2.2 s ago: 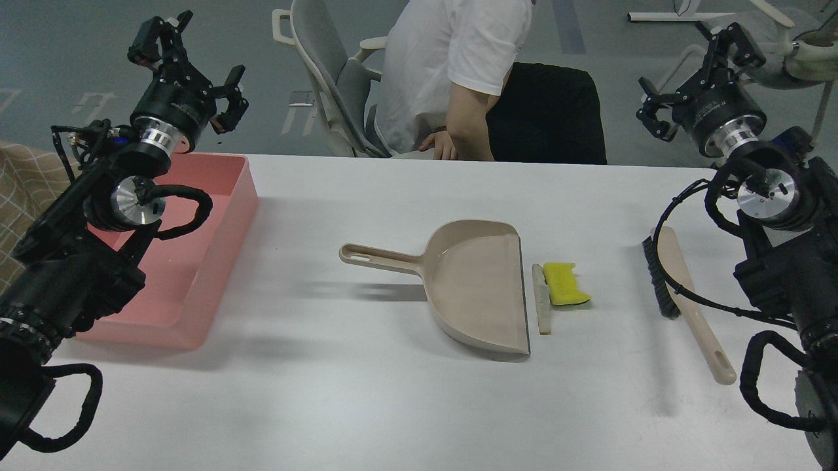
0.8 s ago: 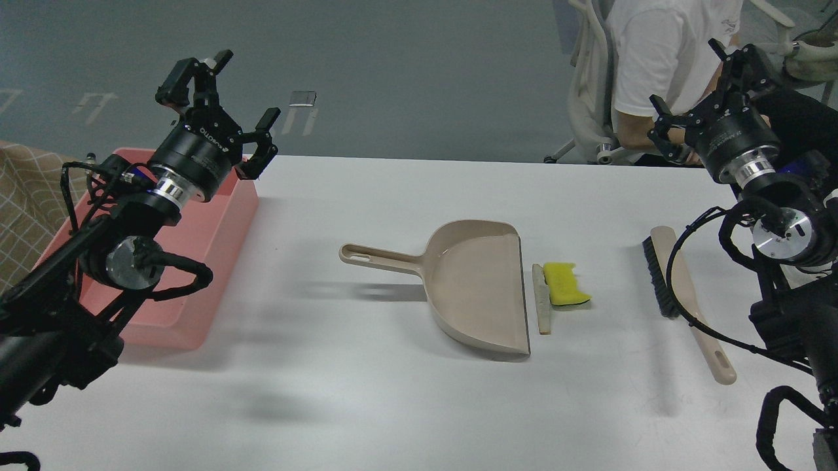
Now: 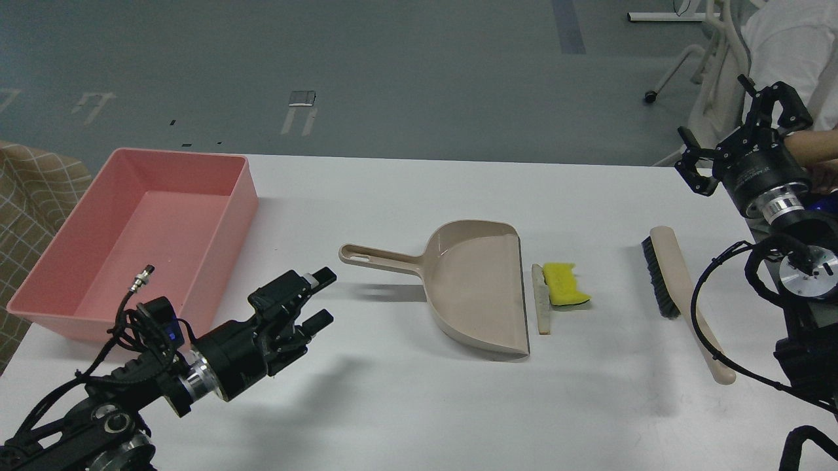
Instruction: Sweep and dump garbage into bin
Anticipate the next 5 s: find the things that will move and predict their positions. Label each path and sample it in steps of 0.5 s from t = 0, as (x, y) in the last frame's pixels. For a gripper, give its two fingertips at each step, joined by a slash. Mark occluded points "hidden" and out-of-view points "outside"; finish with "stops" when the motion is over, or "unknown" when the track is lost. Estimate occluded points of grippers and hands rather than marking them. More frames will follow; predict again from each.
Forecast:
beige dustpan: (456, 284) (456, 284) (456, 284) (456, 284) (457, 281) (460, 275) (456, 275) (451, 272) (446, 274) (442, 277) (439, 277)
beige brush with black bristles: (683, 298) (683, 298) (683, 298) (683, 298) (683, 298) (683, 298) (683, 298) (683, 298) (683, 298) (680, 299) (646, 300)
robot's left gripper: (330, 274)/(328, 312) (355, 257)/(354, 293) (353, 229)/(353, 258) (364, 226)/(365, 253) (369, 240)/(369, 254) (367, 242)/(367, 248) (368, 239)/(367, 244) (362, 234)/(361, 239) (360, 236)/(359, 241) (354, 239)/(353, 244) (353, 239)/(352, 245)
robot's right gripper: (745, 78)/(686, 125) (764, 76)/(702, 122) (769, 85)/(708, 131) (768, 91)/(708, 137) (770, 95)/(709, 140) (770, 98)/(709, 143) (766, 109)/(737, 164) (699, 240)/(746, 254) (676, 313)/(715, 317) (688, 320)/(689, 320) (652, 315)/(653, 315)

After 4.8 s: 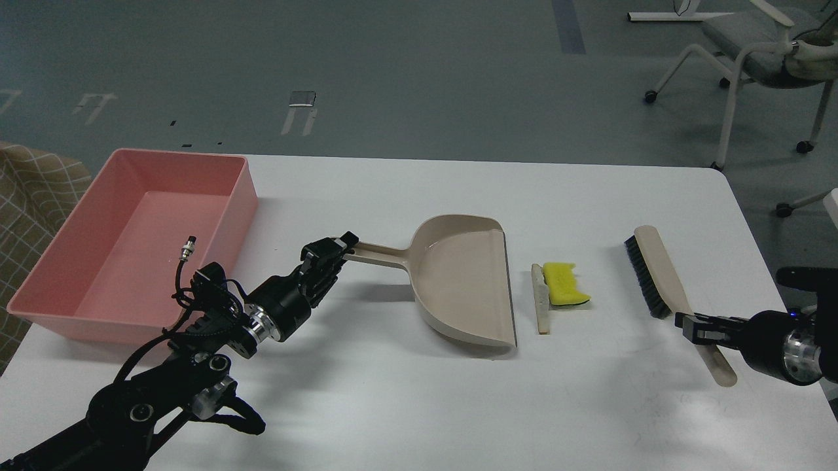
beige dustpan: (440, 277) (437, 276) (437, 275) (431, 250) (418, 162) (271, 150) (130, 153) (82, 184) (89, 175) (93, 139) (256, 169)
beige brush with black bristles: (674, 300) (600, 302) (503, 277) (511, 223) (648, 255) (665, 285) (665, 290) (663, 296) (662, 302) (661, 308) (675, 312)
yellow sponge piece: (564, 284) (540, 282) (456, 275) (448, 247) (443, 157) (294, 156) (160, 155) (130, 191) (161, 232) (193, 264) (194, 263)
bread slice: (541, 298) (519, 300) (461, 302) (448, 284) (440, 201) (302, 193) (165, 191) (109, 224) (149, 239) (198, 253) (200, 255)
robot's left gripper: (353, 240)/(352, 245) (349, 239)/(348, 244) (350, 238)/(349, 244) (338, 225)/(338, 232) (300, 157)/(303, 166) (140, 145)/(146, 155) outside outside outside outside (78, 18)/(79, 31)
robot's right gripper: (682, 321)/(683, 322) (619, 325)/(620, 325) (513, 302)/(514, 302) (537, 245)/(539, 244) (655, 277)/(658, 277) (679, 311)/(681, 311) (670, 310)/(672, 310) (668, 317)/(669, 317) (664, 331)/(666, 332) (666, 334)/(668, 334) (679, 338)/(681, 338)

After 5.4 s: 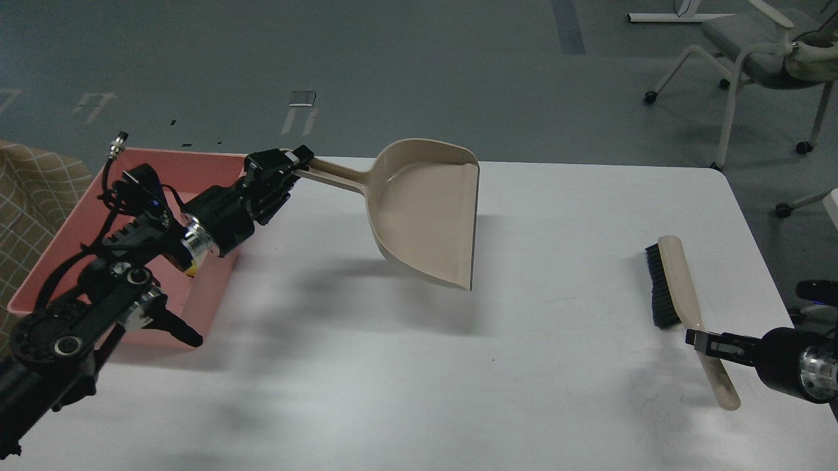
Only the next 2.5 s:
beige dustpan: (406, 207) (424, 251) (414, 263) stops
beige brush with black bristles: (687, 314) (692, 315) (690, 317) (692, 322) (696, 327) (700, 328)
robot's left gripper: (300, 147)/(299, 157) (340, 208)/(338, 217) (325, 207)/(319, 238) (315, 202)/(307, 236) (273, 161)/(269, 198) (200, 69)/(223, 120)
robot's right gripper: (691, 339)/(692, 339) (697, 339)/(699, 340) (687, 344)/(704, 347) (685, 339)/(709, 344) (690, 290)/(736, 301) (699, 125)/(691, 173)

